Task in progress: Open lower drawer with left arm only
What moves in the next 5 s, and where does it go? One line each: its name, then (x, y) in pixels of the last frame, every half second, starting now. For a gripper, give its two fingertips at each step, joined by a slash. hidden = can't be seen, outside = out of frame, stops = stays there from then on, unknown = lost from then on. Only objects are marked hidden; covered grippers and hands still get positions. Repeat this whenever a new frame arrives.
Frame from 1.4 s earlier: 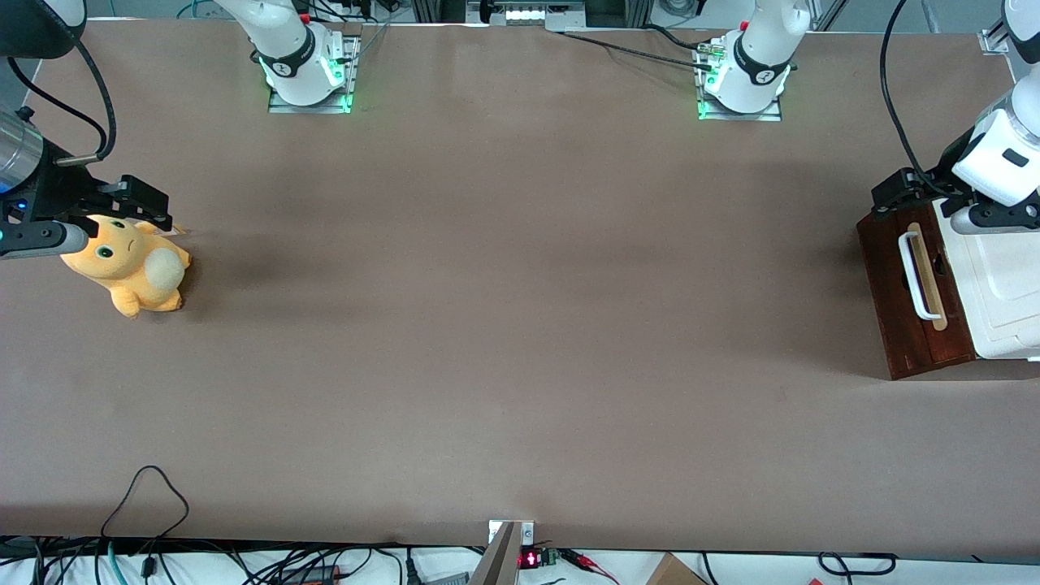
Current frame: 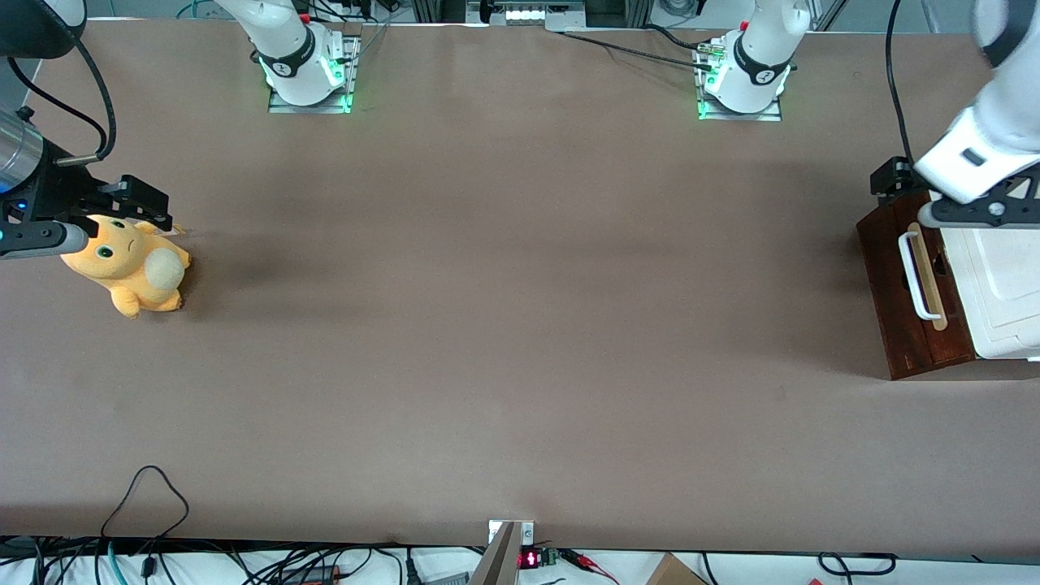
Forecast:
wooden drawer with white handle: (965, 278) (965, 278) (965, 278) (965, 278) (965, 278) (965, 278) (965, 278) (965, 278) (964, 278) (962, 278) (933, 279)
gripper: (882, 200)/(953, 200) (886, 227)/(952, 216) (877, 237)/(925, 222) (880, 259)/(916, 248) (897, 280)/(933, 270) (905, 284)/(937, 275) (909, 276)/(935, 268) (909, 270)/(926, 264) (914, 268)/(930, 263) (921, 267)/(925, 265) (889, 271)/(893, 270)

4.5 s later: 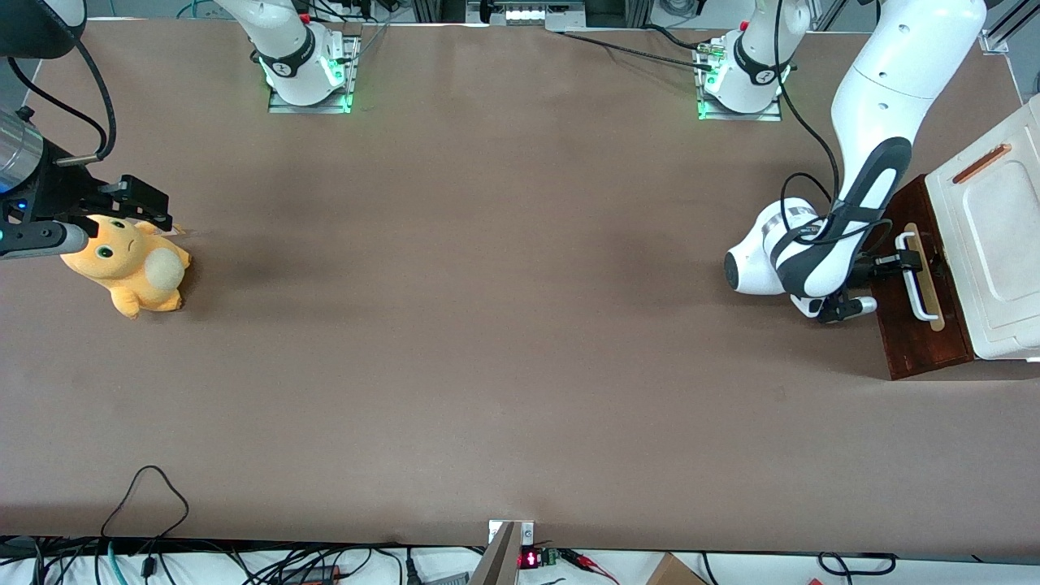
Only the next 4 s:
wooden drawer with white handle: (962, 278) (933, 279) (911, 280) stops
gripper: (921, 267)/(925, 265) (889, 271)/(892, 270) (865, 274)/(869, 272) (841, 287)/(859, 283) (805, 288)/(851, 279) (833, 246)/(902, 242) (866, 209)/(935, 210) (870, 198)/(938, 201) (870, 197)/(938, 201)

